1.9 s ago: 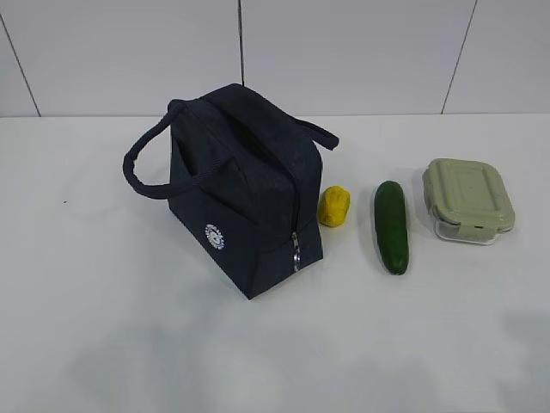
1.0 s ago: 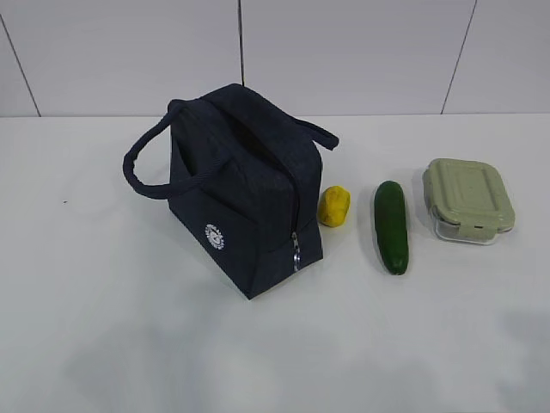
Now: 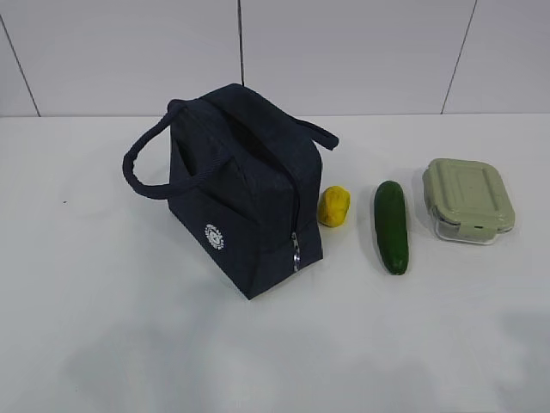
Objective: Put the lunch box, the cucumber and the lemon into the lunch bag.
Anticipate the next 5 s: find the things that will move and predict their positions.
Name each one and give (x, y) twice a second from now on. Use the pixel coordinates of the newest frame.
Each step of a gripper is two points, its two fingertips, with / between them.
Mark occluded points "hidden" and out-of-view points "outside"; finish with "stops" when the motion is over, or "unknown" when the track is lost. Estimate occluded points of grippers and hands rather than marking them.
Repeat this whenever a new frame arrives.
robot's right gripper: outside outside outside (473, 125)/(491, 147) (422, 94)/(437, 117) (441, 130)/(453, 152) (508, 152)/(518, 174) (519, 179)/(530, 198) (514, 171)/(529, 193) (510, 173)/(527, 199) (496, 181)/(514, 206)

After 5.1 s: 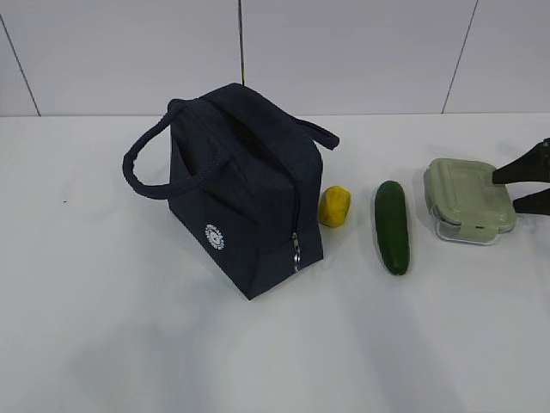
green-lidded lunch box: (468, 200) (459, 199) (454, 199) (452, 198) (450, 198) (450, 198) (448, 198) (443, 198) stops
robot's right gripper: (494, 180)/(513, 204) (471, 190)/(489, 213) (468, 187)/(486, 211) (468, 183)/(484, 208) (453, 183)/(470, 206) (453, 182)/(469, 205) (454, 183)/(469, 205) (456, 187)/(467, 202) stops

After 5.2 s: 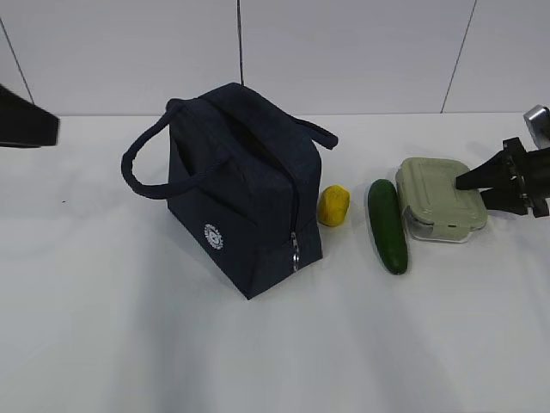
navy lunch bag: (241, 189) (241, 189) (241, 189) (241, 189) (214, 178) (173, 160) (131, 142) (126, 143) (127, 147) (128, 151) (144, 158)
green-lidded lunch box: (441, 199) (441, 199) (441, 199) (441, 199) (441, 199) (441, 199) (441, 199) (439, 185) (438, 168) (436, 151) (393, 139)
robot's left gripper: (50, 136)/(61, 134) (187, 106)/(207, 98) (218, 120)/(242, 101) (206, 135)/(232, 115) (218, 159)/(241, 140) (213, 158)/(213, 158) (130, 100)/(130, 100) (138, 122)/(138, 122) (151, 125)/(151, 125) (151, 125)/(151, 125) (184, 132)/(184, 132)
robot's right gripper: (456, 188)/(466, 203) (456, 188)/(466, 203) (456, 187)/(466, 202) (456, 186)/(466, 201) (456, 186)/(466, 201) (456, 186)/(466, 201) (456, 186)/(466, 201) (456, 185)/(466, 201) (454, 179)/(464, 196) (456, 144)/(465, 162) (405, 101)/(413, 120)

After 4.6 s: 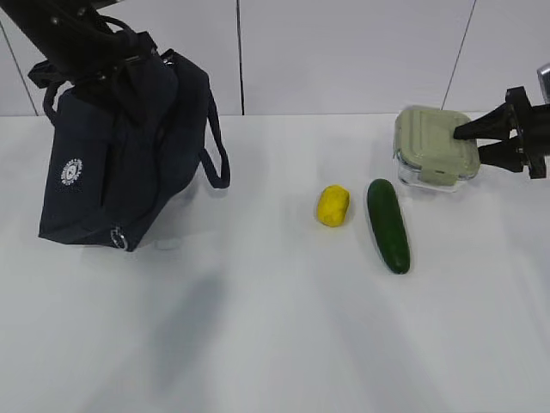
navy lunch bag: (128, 151) (148, 160) (168, 168) (179, 171) (186, 172) (194, 173) (199, 175) (204, 178) (204, 195) stops
green-lidded lunch box: (436, 147) (382, 136) (328, 126) (304, 134) (289, 147) (274, 161) (255, 169) (236, 176) (230, 200) (225, 206) (222, 209)
robot's left gripper: (153, 125)/(153, 125) (192, 132)/(192, 132) (205, 129)/(205, 129) (208, 126)/(208, 126) (217, 120)/(217, 120) (226, 117)/(226, 117) (233, 114)/(233, 114) (236, 116)/(236, 116) (242, 136)/(242, 136) stops
robot's right gripper: (452, 136)/(460, 154) (393, 99)/(402, 118) (336, 106)/(345, 125) (329, 88)/(339, 108) (286, 104)/(298, 122) (278, 139)/(290, 155) (268, 132)/(277, 150) (236, 155)/(247, 170) (231, 179)/(243, 192) (232, 192)/(244, 205) (232, 194)/(244, 207)

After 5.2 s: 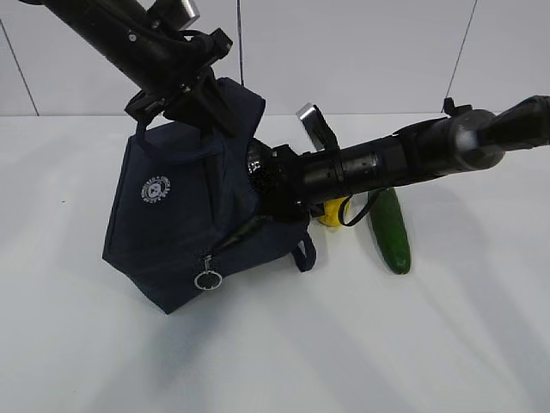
navy lunch bag: (204, 199) (204, 199) (204, 199) (204, 199) (204, 199) (204, 199) (204, 199) (204, 199) (208, 196) (229, 182) (228, 180)
green-lidded lunch box: (222, 210) (221, 212) (221, 212) (221, 212) (221, 212) (221, 212) (221, 212) (221, 212) (225, 209) (244, 198) (243, 195)
green cucumber: (388, 226) (388, 226) (388, 226) (388, 226) (388, 226) (387, 226) (386, 226) (383, 223) (347, 163) (317, 142) (273, 161)
robot's left gripper: (244, 137)/(244, 137) (244, 138)/(244, 138) (244, 138)/(244, 138) (244, 138)/(244, 138) (244, 138)/(244, 138) (244, 138)/(244, 138) (244, 138)/(244, 138) (244, 138)/(244, 138) (247, 135)/(247, 135) (252, 112)/(252, 112) (247, 106)/(247, 106)
robot's right gripper: (230, 195)/(244, 210) (259, 155)/(270, 173) (323, 119)/(339, 134) (377, 132)/(402, 138) (363, 174)/(390, 177) (373, 213)/(401, 215) (368, 215)/(393, 217) (370, 219)/(389, 220) (334, 156)/(350, 161) (306, 132)/(320, 141) (257, 158)/(270, 168)

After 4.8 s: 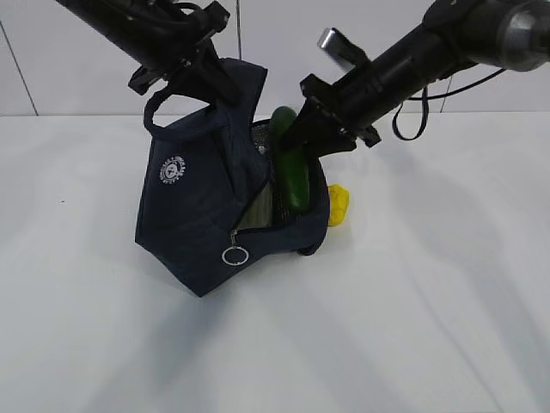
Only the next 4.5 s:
green cucumber: (290, 159) (256, 163) hidden hidden hidden hidden hidden hidden hidden hidden
yellow lemon: (333, 206) (333, 206) (333, 206) (333, 206) (333, 206) (334, 206) (334, 204) (331, 203) (332, 179) (308, 139)
robot's left gripper: (247, 106)/(247, 106) (247, 106)/(247, 106) (247, 106)/(247, 106) (247, 107)/(247, 107) (246, 110)/(246, 110) (244, 112)/(244, 112) (242, 114)/(242, 114) stops
robot's right gripper: (281, 148)/(295, 156) (243, 146)/(255, 157) (240, 144)/(253, 156) (239, 141)/(255, 156) (312, 146)/(330, 159) (338, 186)/(363, 191) (319, 209)/(345, 213) (317, 208)/(340, 213) (323, 211)/(343, 213) (293, 140)/(310, 147)

